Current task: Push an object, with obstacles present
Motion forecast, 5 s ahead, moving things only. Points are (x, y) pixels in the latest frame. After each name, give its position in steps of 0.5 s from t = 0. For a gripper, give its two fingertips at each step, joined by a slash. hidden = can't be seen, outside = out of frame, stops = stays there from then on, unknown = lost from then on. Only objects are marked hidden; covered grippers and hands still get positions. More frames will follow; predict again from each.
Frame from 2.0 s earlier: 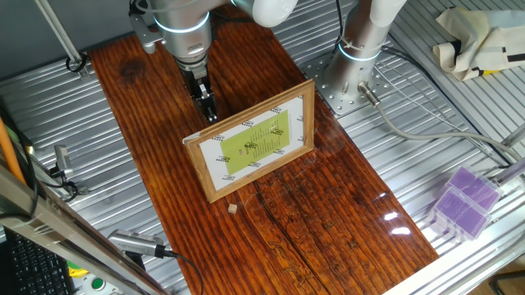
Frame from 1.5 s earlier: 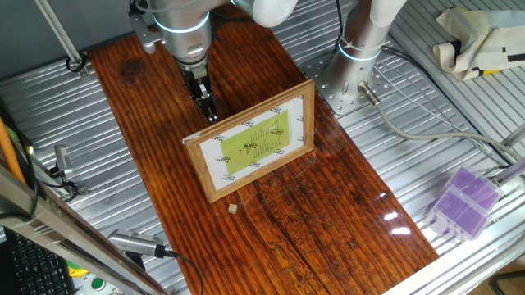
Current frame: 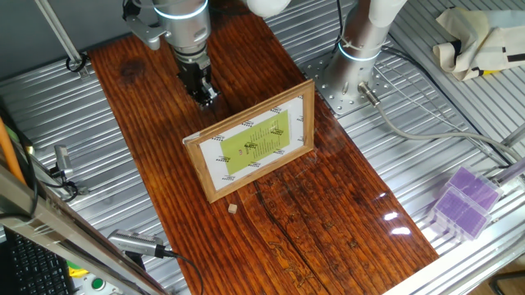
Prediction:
gripper: (203, 107)/(203, 107) (202, 107)/(202, 107) (203, 99)/(203, 99) (201, 98)/(201, 98) (200, 99)/(200, 99) (201, 99)/(201, 99) (210, 110)/(210, 110) (225, 148)/(225, 148) (227, 164)/(227, 164) (227, 168)/(227, 168) (227, 169)/(227, 169)

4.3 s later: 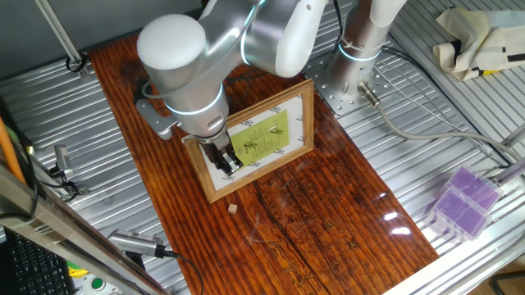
gripper: (227, 170)/(227, 170) (228, 168)/(228, 168) (227, 168)/(227, 168) (227, 169)/(227, 169) (227, 168)/(227, 168) (227, 173)/(227, 173) (228, 173)/(228, 173) (228, 172)/(228, 172) (228, 172)/(228, 172) (228, 175)/(228, 175) (230, 191)/(230, 191)

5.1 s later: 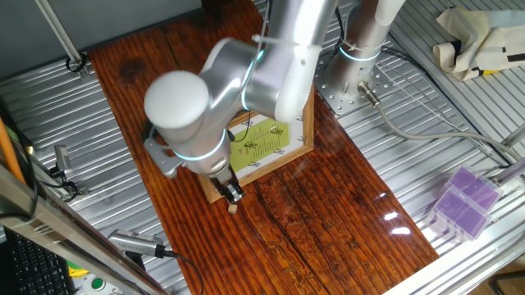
small wooden cube: (232, 209) (232, 209) (232, 209) (232, 209) (232, 209) hidden hidden hidden (240, 219) stops
gripper: (231, 194)/(231, 194) (228, 198)/(228, 198) (230, 200)/(230, 200) (228, 201)/(228, 201) (227, 201)/(227, 201) (228, 204)/(228, 204) (235, 213)/(235, 213) (237, 218)/(237, 218) (235, 214)/(235, 214) (221, 203)/(221, 203) (207, 190)/(207, 190)

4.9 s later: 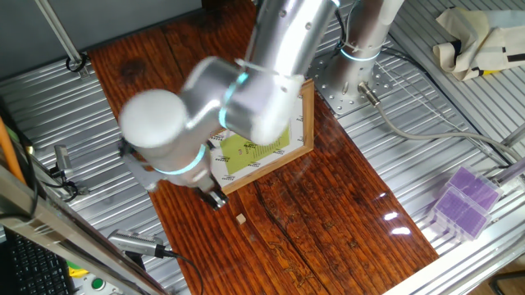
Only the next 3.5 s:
gripper: (215, 200)/(215, 200) (202, 185)/(202, 185) (188, 182)/(188, 182) (176, 170)/(176, 170) (171, 169)/(171, 169) (170, 173)/(170, 173) (171, 172)/(171, 172) (160, 160)/(160, 160)

